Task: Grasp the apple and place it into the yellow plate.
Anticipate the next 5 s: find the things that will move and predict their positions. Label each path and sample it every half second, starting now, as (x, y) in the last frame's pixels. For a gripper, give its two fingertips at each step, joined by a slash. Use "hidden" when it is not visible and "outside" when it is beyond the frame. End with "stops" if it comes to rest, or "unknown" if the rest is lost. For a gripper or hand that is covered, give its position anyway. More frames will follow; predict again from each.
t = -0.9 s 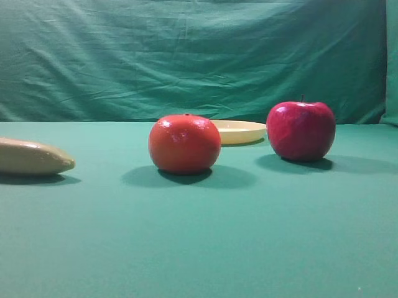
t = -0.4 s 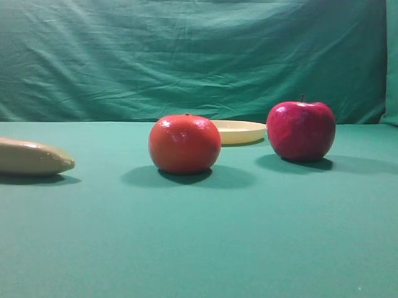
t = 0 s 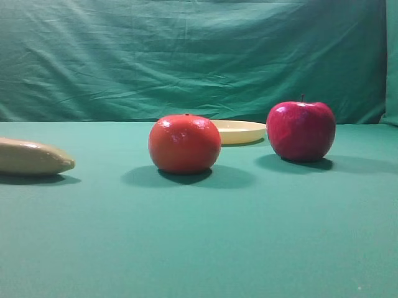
red apple: (301, 131) (301, 131) (301, 131) (301, 131) (301, 131) (301, 131) (301, 131) (301, 131) (301, 131) (298, 129) (289, 121)
black robot gripper: outside outside outside outside outside outside outside (311, 26)/(330, 30) (271, 62)/(312, 63) (263, 99)/(316, 94) (263, 122)/(313, 111)

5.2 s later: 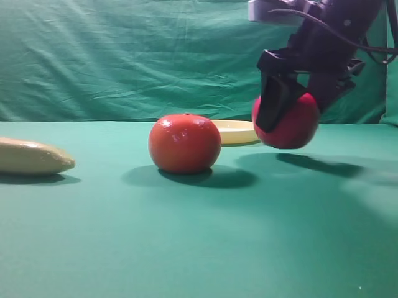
red apple: (285, 119) (248, 90) (228, 96) (227, 112) (226, 114) stops
black robot gripper: (263, 130)/(312, 117) (228, 98)/(269, 90) (210, 104)/(248, 96) (208, 97)/(250, 90) outside outside outside outside outside outside outside

